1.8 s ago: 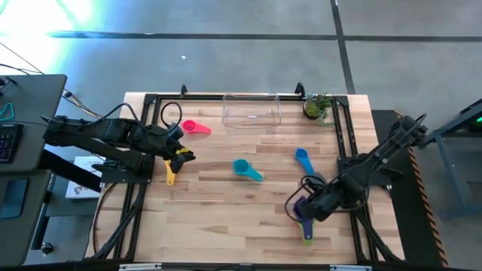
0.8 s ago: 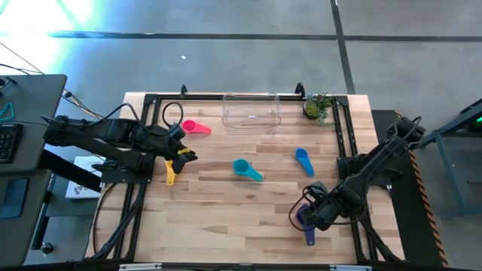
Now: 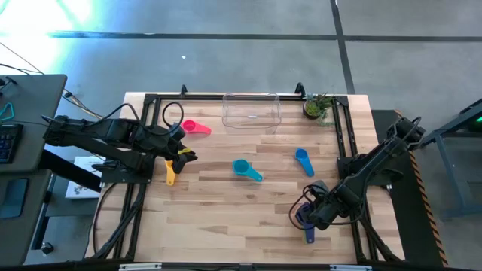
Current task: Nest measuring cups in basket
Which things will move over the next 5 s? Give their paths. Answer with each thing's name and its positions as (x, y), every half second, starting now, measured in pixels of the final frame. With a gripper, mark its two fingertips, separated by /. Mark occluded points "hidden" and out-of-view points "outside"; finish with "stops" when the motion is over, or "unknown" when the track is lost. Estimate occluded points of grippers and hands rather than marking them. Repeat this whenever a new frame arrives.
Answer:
robot's left gripper: (195, 154)/(197, 158) (195, 154)/(197, 158) (195, 154)/(197, 158) (195, 154)/(197, 158) (195, 155)/(197, 158) (183, 154)/(186, 156) (179, 155)/(183, 157) (175, 159)/(180, 161) (179, 163)/(183, 165) (179, 164)/(183, 166) (183, 169)/(184, 169)
robot's right gripper: (315, 211)/(315, 211) (314, 211)/(315, 211) (315, 210)/(318, 209) (312, 210)/(315, 209) (298, 213)/(301, 212) (270, 201)/(272, 199) (267, 175)/(269, 174) (269, 166)/(270, 165) stops

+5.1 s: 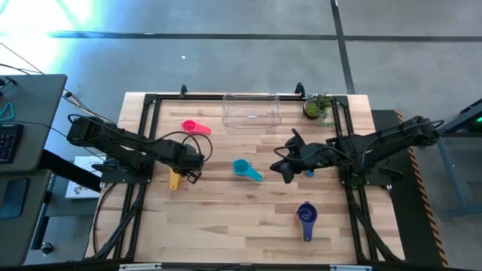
yellow measuring cup: (177, 171) (205, 176) (218, 183) (218, 181) (218, 194) (218, 210) (218, 218) stops
robot's left gripper: (185, 170)/(185, 170) (214, 177)/(214, 177) (220, 190)/(220, 191) (223, 189)/(223, 190) (224, 202)/(224, 203) (226, 216)/(226, 216) (223, 222)/(223, 222) (222, 221)/(222, 225) (221, 223)/(221, 228) (211, 203)/(211, 208) (208, 189)/(208, 195)
robot's right gripper: (270, 168)/(271, 166) (272, 174)/(273, 173) (271, 178)/(273, 178) (263, 171)/(264, 170) (257, 177)/(258, 176) (258, 177)/(259, 176) (258, 178)/(259, 177) stops

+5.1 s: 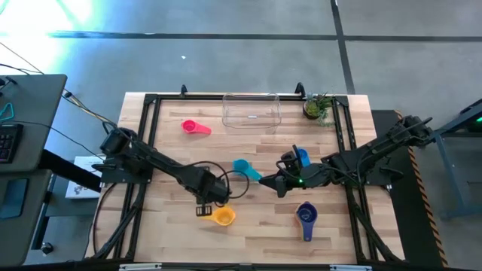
robot's left gripper: (206, 191)/(206, 197) (206, 200)/(206, 205) (206, 208)/(206, 213) (213, 223)/(214, 228) (218, 225)/(219, 230) (215, 202)/(216, 208) (198, 179)/(199, 184) (189, 169)/(190, 174) stops
robot's right gripper: (259, 182)/(260, 180) (259, 182)/(260, 180) (259, 182)/(260, 180) (259, 183)/(260, 182) (259, 185)/(261, 184) (255, 179)/(255, 178) (251, 176)/(252, 174) (237, 197)/(239, 196) (234, 211)/(236, 209) (231, 209)/(235, 206) (229, 211)/(234, 208)

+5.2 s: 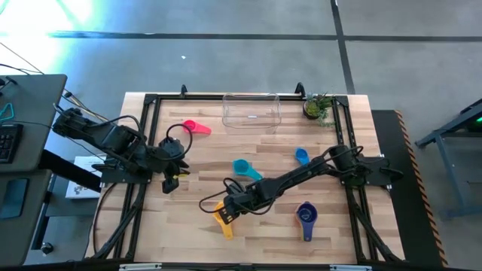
yellow measuring cup: (223, 220) (226, 220) (229, 220) (232, 221) (255, 208) (282, 200) (299, 208) (304, 216) (305, 218) stops
robot's right gripper: (229, 211)/(234, 208) (229, 211)/(231, 210) (230, 210)/(230, 210) (236, 209)/(236, 209) (258, 195)/(258, 195) (288, 183)/(288, 183) (309, 199)/(309, 199) (314, 202)/(314, 202) (313, 207)/(313, 207) (318, 209)/(318, 209) (315, 212)/(315, 212)

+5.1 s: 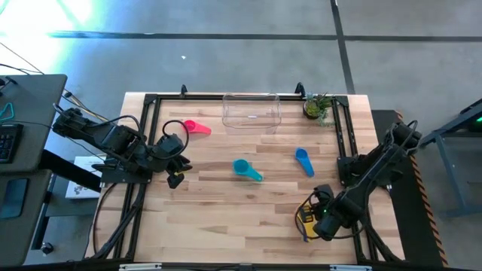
robot's right gripper: (315, 212)/(315, 212) (311, 210)/(314, 209) (313, 211)/(318, 210) (304, 209)/(309, 208) (306, 209)/(311, 208) (306, 210)/(311, 209) (322, 223)/(327, 221) (318, 229)/(323, 227) (313, 234)/(318, 232) (312, 234)/(317, 232) (316, 226)/(321, 225)

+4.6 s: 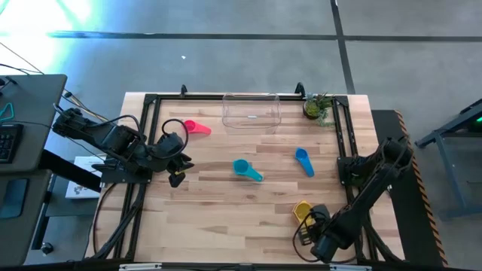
robot's left gripper: (192, 160)/(194, 164) (191, 160)/(193, 165) (192, 159)/(193, 164) (193, 146)/(196, 150) (193, 138)/(197, 141) (192, 132)/(196, 133) stops
robot's right gripper: (313, 233)/(318, 232) (316, 222)/(322, 221) (294, 191)/(299, 190) (279, 167)/(284, 165) (257, 143)/(261, 139) (245, 125)/(248, 121) (245, 146)/(249, 142) (247, 160)/(250, 156) (246, 164)/(249, 160) (246, 165)/(248, 163) (247, 166)/(247, 166)

